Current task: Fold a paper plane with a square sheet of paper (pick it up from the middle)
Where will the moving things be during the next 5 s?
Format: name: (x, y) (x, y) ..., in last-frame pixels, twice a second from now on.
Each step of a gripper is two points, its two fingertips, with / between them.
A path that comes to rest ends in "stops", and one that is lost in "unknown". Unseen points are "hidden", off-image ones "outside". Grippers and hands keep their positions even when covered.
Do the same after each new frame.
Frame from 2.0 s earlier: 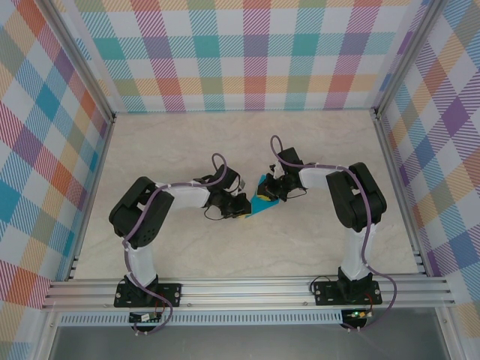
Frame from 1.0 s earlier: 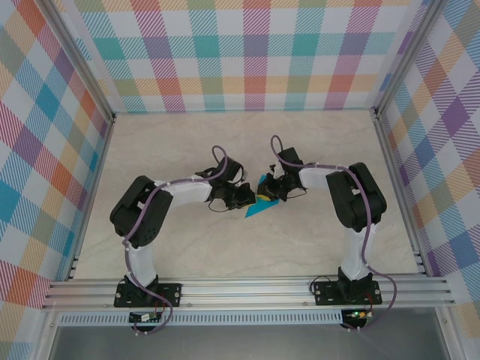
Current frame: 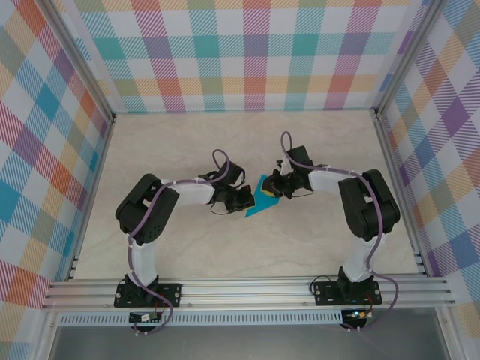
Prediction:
blue folded paper: (265, 195) (265, 195) (265, 195) (264, 196) (261, 199) (259, 202) stops
robot's left gripper: (252, 205)/(252, 205) (252, 206)/(252, 206) (252, 205)/(252, 205) (251, 205)/(251, 205) (251, 207)/(251, 207) (248, 217)/(248, 217) (248, 217)/(248, 217) (248, 217)/(248, 217) (248, 217)/(248, 217) (248, 217)/(248, 217) (243, 219)/(244, 219)
robot's right gripper: (262, 190)/(263, 191) (260, 193)/(261, 194) (266, 187)/(267, 188) (278, 175)/(280, 176) (283, 169)/(285, 171) (260, 203)/(261, 204) (255, 202)/(256, 202) (262, 194)/(263, 194) (271, 180)/(273, 181) (258, 189)/(260, 190) (255, 199)/(256, 200)

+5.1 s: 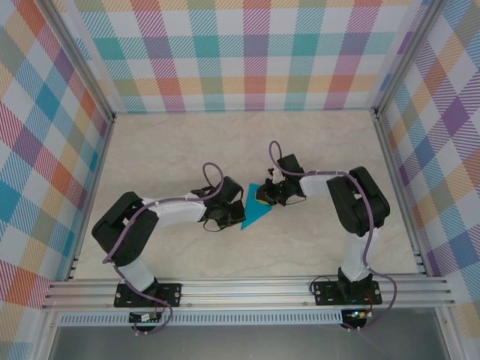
robot's left gripper: (242, 220)/(243, 219) (255, 209)/(256, 208) (252, 219)/(252, 219) (246, 224)/(247, 224) (244, 226)/(245, 226) (240, 228)/(241, 228) (240, 218)/(241, 217) (240, 204)/(247, 202) (241, 206)/(247, 205) stops
robot's right gripper: (255, 199)/(256, 200) (255, 199)/(256, 200) (255, 200)/(256, 200) (255, 200)/(256, 200) (255, 200)/(256, 200) (255, 200)/(256, 200) (257, 198)/(260, 200) (267, 199)/(274, 203) (267, 204)/(273, 208) (266, 203)/(272, 208) (262, 200)/(268, 205)

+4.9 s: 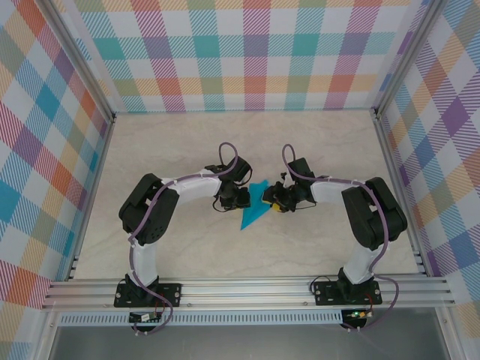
blue folded paper: (257, 202) (256, 201) (256, 201) (255, 201) (256, 201) (265, 201) (275, 202) (279, 206) (282, 210) (277, 216) (260, 221)
robot's left gripper: (241, 207)/(246, 206) (241, 207)/(245, 206) (241, 207)/(245, 206) (241, 207)/(245, 206) (240, 207)/(244, 206) (227, 203)/(233, 201) (224, 206)/(229, 204) (225, 202)/(231, 200) (217, 201)/(223, 199) (195, 211)/(201, 208) (186, 214)/(193, 209)
robot's right gripper: (263, 201)/(269, 206) (260, 198)/(267, 204) (258, 199)/(264, 206) (254, 195)/(260, 200) (254, 197)/(256, 198) (265, 194)/(266, 194) (276, 192)/(277, 193) (272, 187)/(274, 188) (275, 196)/(277, 196) (276, 206)/(278, 206) (250, 215)/(257, 214)

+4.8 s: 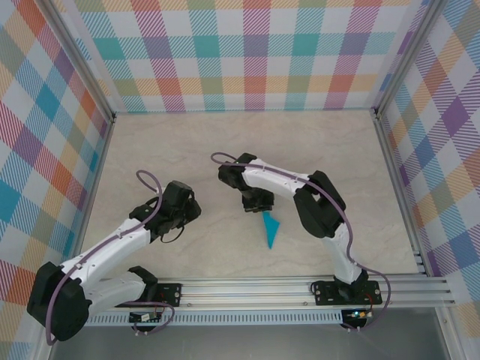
blue folded paper: (269, 222) (247, 220) (246, 220) (246, 220) (246, 220) (246, 220) (247, 221) (248, 221) (251, 221) stops
robot's left gripper: (188, 212)/(195, 208) (184, 214)/(193, 209) (193, 214)/(203, 209) (203, 213)/(213, 208) (210, 216)/(220, 210) (215, 215)/(226, 210) (221, 215)/(231, 210) (232, 216)/(239, 213) (248, 222)/(251, 221) (254, 221)/(256, 220) (249, 217)/(256, 215)
robot's right gripper: (266, 210)/(268, 210) (233, 210)/(254, 208) (260, 200)/(288, 202) (264, 221)/(276, 222) (253, 225)/(253, 225) (248, 225)/(249, 225) (254, 224)/(255, 224) (258, 227)/(260, 227) (259, 226)/(261, 227) (258, 225)/(260, 226) (261, 230)/(262, 231)

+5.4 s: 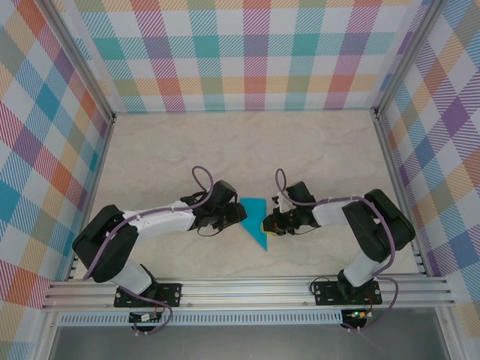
robot's left gripper: (233, 221)/(243, 216) (243, 224)/(250, 220) (251, 219)/(251, 219) (251, 218)/(251, 218) (252, 218)/(252, 218) (253, 218)/(253, 218) (252, 218)/(252, 218) (252, 218)/(252, 218) (252, 219)/(252, 219) (250, 220)/(252, 219) (239, 212)/(248, 207)
robot's right gripper: (261, 230)/(262, 231) (262, 230)/(262, 230) (264, 229)/(266, 230) (260, 232)/(268, 229) (255, 240)/(264, 235) (257, 236)/(264, 232) (257, 234)/(262, 231) (256, 234)/(263, 230) (256, 234)/(261, 231) (256, 234)/(258, 233) (257, 238)/(258, 238)

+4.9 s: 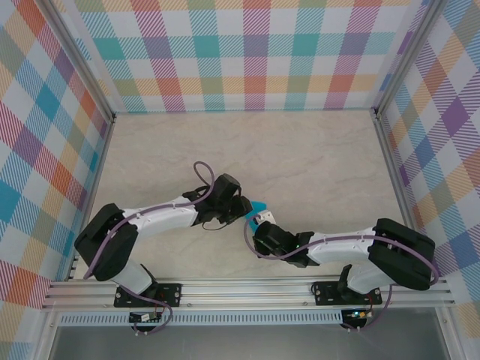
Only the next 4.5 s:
robot's right gripper: (256, 237)/(257, 237) (254, 238)/(255, 237) (253, 239)/(255, 238) (257, 240)/(261, 238) (257, 246)/(266, 243) (256, 252)/(260, 250) (257, 250)/(259, 249) (256, 253)/(258, 252) (253, 250)/(259, 248) (254, 252)/(256, 251)

